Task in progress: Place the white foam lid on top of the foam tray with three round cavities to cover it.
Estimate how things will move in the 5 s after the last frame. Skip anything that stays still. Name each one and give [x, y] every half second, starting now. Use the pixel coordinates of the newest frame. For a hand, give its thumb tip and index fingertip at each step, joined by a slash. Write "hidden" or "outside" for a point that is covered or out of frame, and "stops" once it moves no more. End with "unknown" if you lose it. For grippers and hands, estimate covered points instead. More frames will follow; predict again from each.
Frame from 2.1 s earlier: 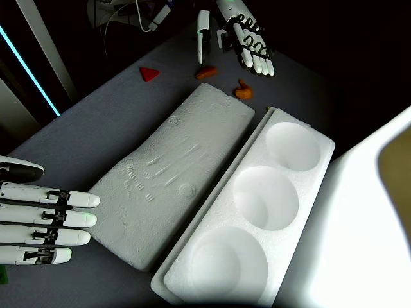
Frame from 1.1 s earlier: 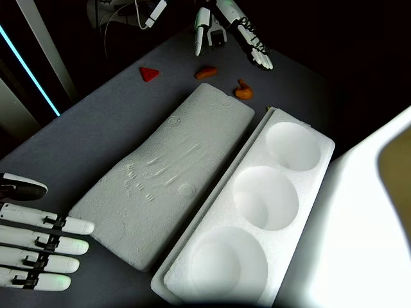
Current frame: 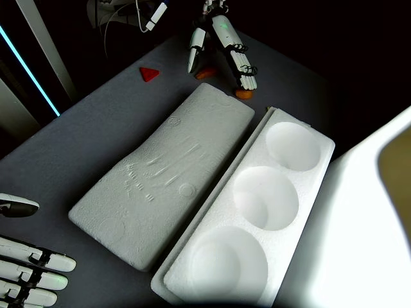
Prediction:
white foam lid: [167, 177] [167, 177] [167, 177] [167, 177] [168, 177] [168, 178] [162, 168] [156, 158] [161, 155] [181, 166] [216, 172]
left robot hand: [39, 207]/[76, 265] [47, 211]/[89, 263] [57, 211]/[99, 261] [66, 210]/[109, 259] [72, 211]/[114, 260] [78, 212]/[119, 261] [62, 199]/[108, 252] [46, 186]/[96, 244] [45, 184]/[96, 249] [61, 193]/[113, 266] [96, 209]/[153, 283]
right robot hand: [189, 73]/[247, 89] [189, 78]/[244, 96] [189, 83]/[243, 100] [188, 87]/[242, 104] [190, 89]/[243, 105] [193, 91]/[244, 106] [190, 78]/[244, 88] [187, 65]/[245, 69] [193, 55]/[255, 53] [206, 56]/[271, 49] [228, 58]/[298, 44]

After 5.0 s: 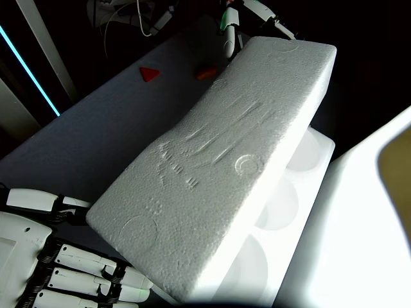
white foam lid: [216, 172] [225, 181] [233, 190] [242, 199] [254, 208] [262, 214] [266, 213] [269, 213] stops
left robot hand: [96, 209]/[153, 283] [105, 217]/[160, 292] [114, 225]/[168, 300] [123, 235]/[175, 307] [136, 253]/[182, 307] [147, 263]/[189, 307] [156, 262]/[196, 307] [164, 261]/[203, 307] [161, 258]/[197, 307] [149, 257]/[183, 307] [138, 258]/[173, 307]
right robot hand: [228, 58]/[298, 44] [233, 67]/[303, 53] [239, 77]/[307, 62] [244, 86]/[313, 71] [253, 95]/[324, 80] [258, 101]/[329, 87] [258, 103]/[327, 90] [258, 105]/[325, 94] [255, 106]/[324, 95] [256, 103]/[322, 93] [261, 97]/[324, 91]

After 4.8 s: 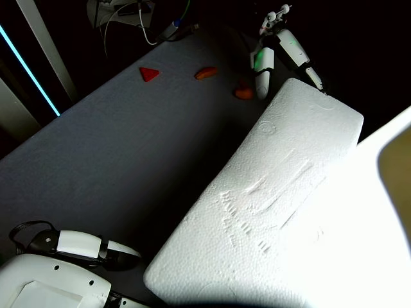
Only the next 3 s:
left robot hand: [141, 257]/[179, 307] [133, 260]/[165, 307] [124, 262]/[152, 307] [110, 247]/[153, 296] [88, 194]/[158, 237] [80, 143]/[147, 155] [87, 128]/[148, 128]
right robot hand: [261, 99]/[322, 90] [261, 95]/[326, 92] [261, 91]/[330, 93] [256, 79]/[331, 84] [236, 55]/[315, 63] [202, 37]/[274, 51] [182, 35]/[241, 47]

